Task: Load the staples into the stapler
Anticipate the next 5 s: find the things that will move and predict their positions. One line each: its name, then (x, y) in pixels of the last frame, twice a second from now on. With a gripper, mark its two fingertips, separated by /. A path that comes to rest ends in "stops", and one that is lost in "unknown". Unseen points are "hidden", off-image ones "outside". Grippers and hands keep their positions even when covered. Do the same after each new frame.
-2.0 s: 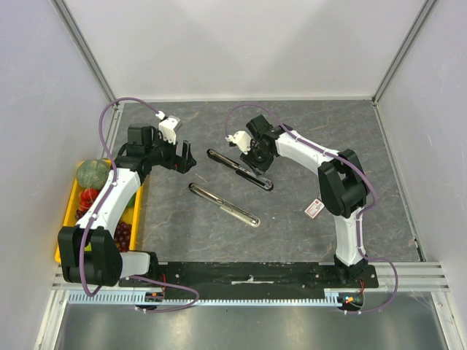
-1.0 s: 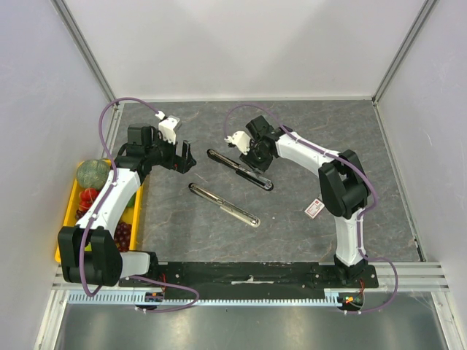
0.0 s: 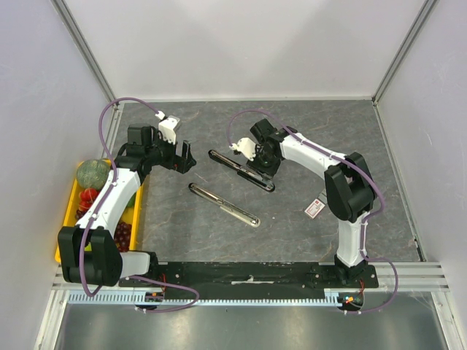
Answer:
black stapler: (242, 171) (242, 171) (242, 171) (242, 171) (242, 171) (242, 173) (244, 173) (246, 173) (248, 173) stops
robot's left gripper: (176, 153)/(195, 162) (176, 153)/(195, 162) (176, 153)/(195, 162) (178, 152)/(197, 161) (188, 155)/(204, 164) (195, 153)/(207, 165) (202, 150)/(207, 162) (214, 158)/(215, 167) (216, 159)/(217, 170) (217, 166)/(217, 168) (217, 159)/(218, 163)
robot's right gripper: (266, 179)/(268, 174) (264, 179)/(266, 174) (262, 177)/(264, 172) (265, 181)/(268, 173) (265, 186)/(269, 177) (267, 183)/(267, 182) (271, 181)/(271, 179) (273, 181)/(274, 179) (276, 180)/(276, 179) stops

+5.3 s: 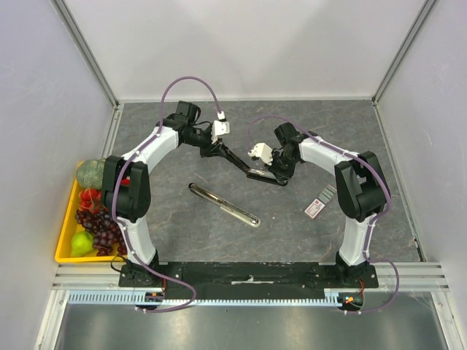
black stapler: (252, 169) (257, 170) (259, 172) (260, 175) (262, 178) (264, 180) (266, 180) (263, 182) (257, 183) (258, 181) (263, 177)
robot's left gripper: (226, 151)/(227, 155) (247, 147)/(248, 151) (248, 148)/(249, 152) (251, 150)/(252, 154) (255, 154)/(255, 157) (259, 157)/(260, 161) (267, 160)/(267, 164) (278, 166)/(279, 170) (272, 171)/(273, 175) (276, 171)/(277, 175) (282, 171)/(283, 175)
robot's right gripper: (279, 180)/(279, 178) (279, 180)/(279, 179) (278, 181)/(279, 176) (275, 183)/(276, 178) (277, 184)/(278, 179) (281, 183)/(281, 180) (282, 183)/(282, 180) (281, 183)/(282, 180) (285, 186)/(286, 182) (293, 180)/(295, 176) (305, 166)/(308, 161)

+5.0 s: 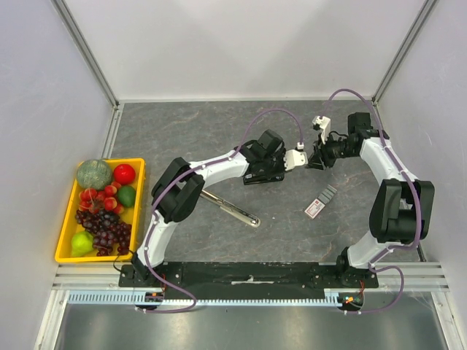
robot's left gripper: (282, 171)/(283, 175) (273, 168)/(276, 180) (261, 146)/(268, 166) (219, 157)/(229, 177) (212, 159)/(223, 179) stops
robot's right gripper: (305, 165)/(308, 161) (305, 165)/(308, 160) (310, 168)/(316, 157) (322, 177)/(334, 158) (331, 178)/(347, 162) (330, 181)/(343, 168) (320, 198)/(325, 191) (319, 199)/(322, 195) (321, 198)/(323, 195) stops

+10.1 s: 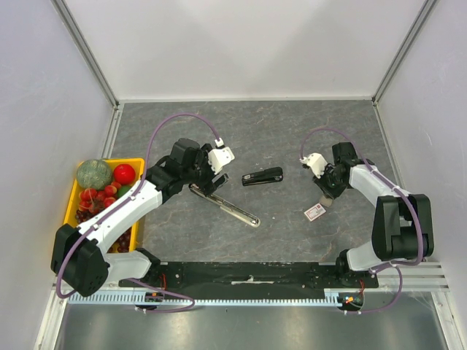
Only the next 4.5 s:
strip of staples: hidden hidden hidden hidden hidden (328, 197) (328, 195) (330, 194) (323, 191) (310, 192)
robot's right gripper: (326, 196)/(328, 193) (326, 198)/(330, 193) (327, 195)/(329, 192) (327, 194)/(329, 192) (326, 197)/(329, 194) (327, 195)/(328, 195) (326, 191)/(327, 191) (326, 190)/(326, 190) (314, 189)/(315, 189) (310, 186)/(310, 186)

